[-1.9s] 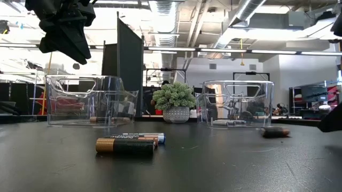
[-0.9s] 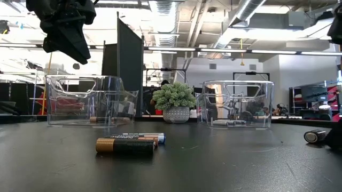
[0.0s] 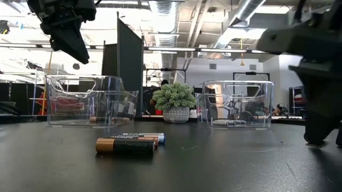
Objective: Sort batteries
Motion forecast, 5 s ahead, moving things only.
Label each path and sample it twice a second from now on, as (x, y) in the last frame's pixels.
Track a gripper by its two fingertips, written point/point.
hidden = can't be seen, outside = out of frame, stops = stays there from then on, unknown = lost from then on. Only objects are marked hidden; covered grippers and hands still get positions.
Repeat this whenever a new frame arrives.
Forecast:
black and copper battery: (316, 137) (305, 136) (279, 133) (257, 131) (239, 128) (226, 127) (223, 127) stops
clear plastic bin: (235, 105) (235, 105) (235, 105) (235, 105) (235, 105) (239, 104) (241, 104) stops
right gripper: (313, 143)/(340, 145) (284, 132)/(312, 136) (274, 69)/(290, 76) (249, 74)/(261, 78) (234, 111)/(245, 115) (218, 118)/(230, 122) (215, 103)/(225, 106) (221, 79)/(228, 80) (252, 30)/(257, 35) (293, 33)/(301, 43) (299, 64)/(310, 80)

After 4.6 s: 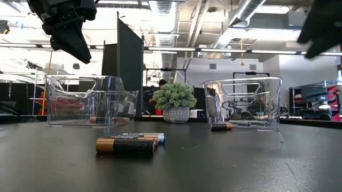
left gripper: (88, 63)/(90, 58) (88, 64)/(91, 57) (69, 75)/(80, 69) (51, 87)/(70, 80) (13, 92)/(31, 85) outside outside outside outside outside outside
right gripper: (299, 42)/(308, 58) (299, 69)/(311, 85) outside outside outside outside outside outside outside outside outside

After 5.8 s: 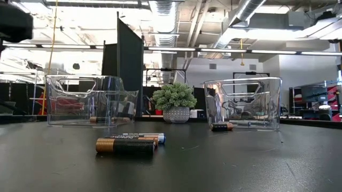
silver and blue battery: hidden (41, 89) (135, 61) (198, 51) (222, 73) (235, 94) (234, 100) (232, 103) (232, 104) (234, 112) (238, 123)
left gripper: (0, 115)/(0, 112) (44, 93)/(51, 90) (140, 63)/(144, 59) (199, 51)/(204, 48) (223, 74)/(228, 70) (236, 95)/(240, 91) (234, 101)/(238, 97) (233, 104)/(237, 101) stops
right gripper: outside outside outside (316, 90)/(316, 103) (300, 92)/(305, 104) (294, 92)/(299, 104) (293, 92)/(298, 104) (293, 91)/(298, 103) stops

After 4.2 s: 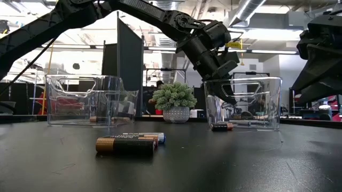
silver and blue battery: (232, 104) (236, 117) (239, 124) stops
left gripper: (232, 105)/(236, 102) (231, 105)/(237, 102) (231, 106)/(237, 102) (231, 106)/(237, 102) (214, 82)/(220, 78) (180, 63)/(186, 58) (101, 52)/(111, 48) (17, 48)/(32, 43) outside outside outside
right gripper: (292, 90)/(298, 103) (292, 89)/(298, 103) (292, 89)/(298, 103) (292, 89)/(298, 103) (292, 89)/(298, 103) (303, 89)/(305, 103) (317, 89)/(317, 103) (330, 88)/(328, 103) (332, 90)/(329, 104) stops

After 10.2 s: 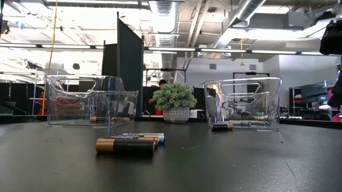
clear plastic bin: (243, 104) (243, 104) (243, 104) (243, 104) (243, 104) (241, 104) (235, 104) stops
silver and blue battery: hidden (3, 116) (133, 87) (205, 60) (229, 84) (229, 107) (226, 109) (226, 112) (228, 121) stops
left gripper: outside (0, 118)/(7, 114) (136, 89)/(141, 85) (207, 60)/(212, 57) (230, 84)/(234, 81) (231, 107)/(235, 105) (228, 111)/(232, 107) (228, 105)/(233, 101) (226, 74)/(231, 70) (196, 41)/(199, 38) (166, 31)/(169, 27)
right gripper: (331, 91)/(329, 105) (331, 92)/(328, 105) (324, 93)/(322, 106) (303, 96)/(307, 107) (289, 98)/(298, 111) (286, 99)/(296, 114) (285, 100)/(295, 114) (284, 99)/(296, 114) (287, 100)/(299, 116) (304, 115)/(315, 126) (316, 121)/(323, 122)

